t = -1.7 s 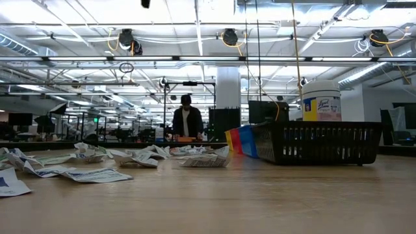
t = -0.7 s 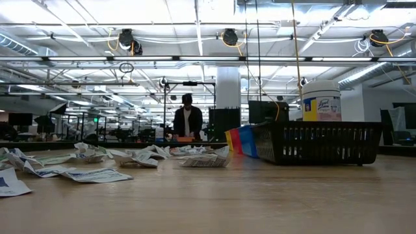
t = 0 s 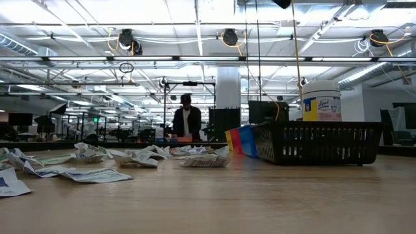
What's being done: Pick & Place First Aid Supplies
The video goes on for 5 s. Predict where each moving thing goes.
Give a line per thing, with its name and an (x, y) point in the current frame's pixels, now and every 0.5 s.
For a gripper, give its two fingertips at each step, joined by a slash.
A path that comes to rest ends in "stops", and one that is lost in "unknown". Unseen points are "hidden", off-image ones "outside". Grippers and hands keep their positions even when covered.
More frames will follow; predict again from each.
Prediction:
crumpled white first aid packet: hidden hidden (320, 85) (323, 129) (320, 149) stops
robot's left gripper: outside outside outside outside outside (122, 33)/(133, 23) (87, 78)/(101, 76) (79, 97)/(98, 98) (88, 119)/(107, 120) (82, 144)/(102, 146) (89, 147)/(95, 147)
robot's right gripper: outside (294, 27)/(294, 27) (301, 95)/(301, 95) (307, 123)/(305, 123) (245, 46)/(244, 66) outside outside outside outside outside outside

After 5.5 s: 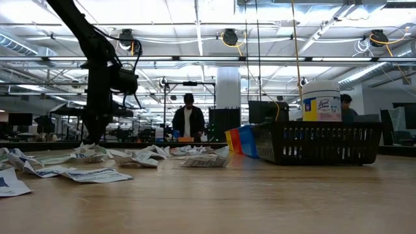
white first aid packet: (87, 149) (120, 95) hidden hidden hidden hidden hidden hidden hidden (294, 74) (300, 130)
robot's left gripper: (97, 143)/(98, 143) (128, 83)/(128, 83) (136, 9)/(136, 9) outside outside outside outside outside outside outside outside
robot's right gripper: outside outside outside outside outside outside outside outside outside (298, 84)/(298, 84) (303, 111)/(301, 112)

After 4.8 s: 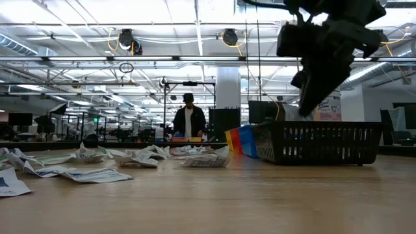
white first aid packet: (298, 118) (303, 148) stops
robot's left gripper: outside outside outside outside (141, 35)/(153, 25) (113, 51)/(128, 47) (139, 95)/(151, 92) (148, 113)/(159, 111) (149, 119)/(160, 118) (152, 140)/(162, 141) (155, 149)/(163, 150)
robot's right gripper: (304, 113)/(304, 114) (294, 96)/(287, 102) outside outside outside stops

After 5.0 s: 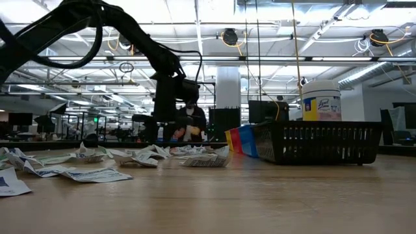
white and green first aid packet: (162, 151) (159, 144) (193, 71) hidden hidden hidden hidden hidden hidden (269, 12) (284, 63)
robot's left gripper: (155, 149)/(163, 150) (163, 140)/(163, 140) (196, 65)/(196, 65) (203, 5)/(203, 5) outside outside outside outside outside outside outside
robot's right gripper: outside outside outside outside outside outside outside outside outside (278, 18)/(278, 18) (289, 86)/(289, 86)

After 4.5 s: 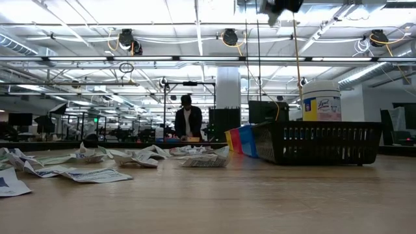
white and green first aid packet: (269, 12) (284, 63) (298, 115) (307, 146) stops
robot's left gripper: outside outside outside outside outside (184, 25)/(192, 15) (150, 79)/(161, 75) (134, 104)/(146, 103) (168, 115)/(174, 113) (177, 118)/(182, 116) (182, 137)/(187, 135)
robot's right gripper: (278, 18)/(278, 18) (289, 86)/(289, 86) (302, 104)/(298, 107) (249, 4)/(246, 31) outside outside outside outside outside outside outside

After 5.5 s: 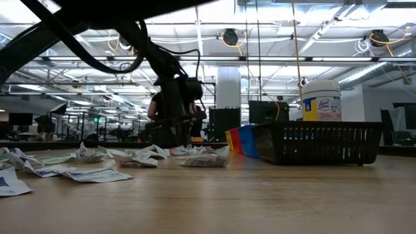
small white first aid packet: (184, 149) (184, 149) (183, 149) (182, 149) (181, 149) (182, 148) (182, 148) (184, 109) hidden hidden hidden
robot's left gripper: (179, 152)/(185, 151) (177, 150)/(178, 150) (196, 107)/(196, 107) (192, 110)/(189, 111) (187, 131)/(183, 131) (186, 148)/(181, 148) (181, 150)/(181, 150) (183, 113)/(183, 113) (190, 29)/(190, 29) outside outside

